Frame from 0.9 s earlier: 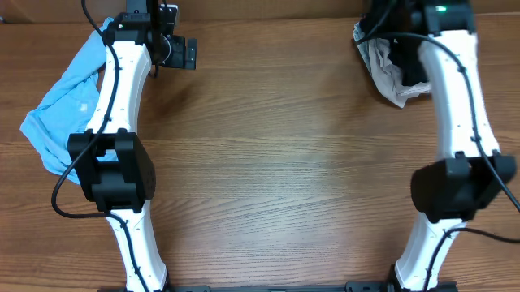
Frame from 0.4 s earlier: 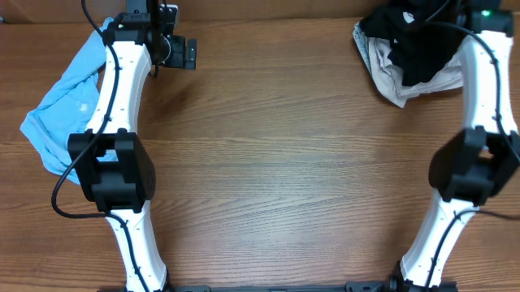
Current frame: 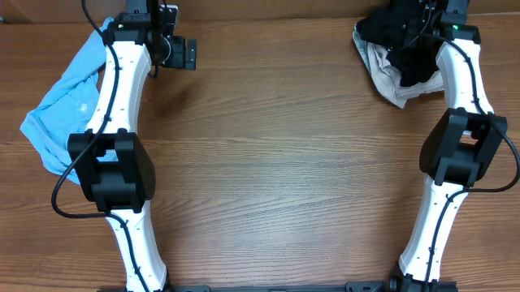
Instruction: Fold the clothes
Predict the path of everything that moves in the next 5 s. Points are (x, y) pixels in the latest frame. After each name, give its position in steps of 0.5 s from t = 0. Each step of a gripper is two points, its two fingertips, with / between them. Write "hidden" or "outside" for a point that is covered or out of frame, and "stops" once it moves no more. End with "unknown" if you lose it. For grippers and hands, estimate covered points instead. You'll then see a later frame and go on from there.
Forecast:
robot's left gripper: (157, 56)/(193, 57) (157, 56)/(193, 57) (157, 56)/(193, 57) (157, 56)/(193, 57) (157, 56)/(193, 57) (157, 56)/(193, 57) (157, 56)/(193, 57) (157, 56)/(193, 57) (157, 56)/(193, 57) (157, 56)/(193, 57) (180, 36)/(221, 44)
robot's right gripper: (413, 34)/(418, 35) (412, 18)/(451, 23) outside (450, 39)/(514, 43) (423, 87)/(485, 83) (398, 151)/(446, 153) (390, 159)/(433, 162) (387, 161)/(427, 166) stops

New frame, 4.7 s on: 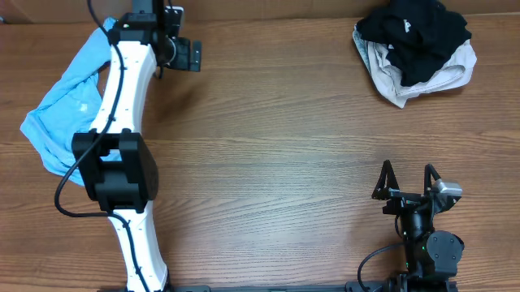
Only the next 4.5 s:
robot's left gripper: (163, 57)/(199, 59) (154, 4)/(209, 17) (106, 45)/(164, 52) (139, 132)/(186, 138) (139, 161)/(184, 164) (130, 173)/(175, 172) stops

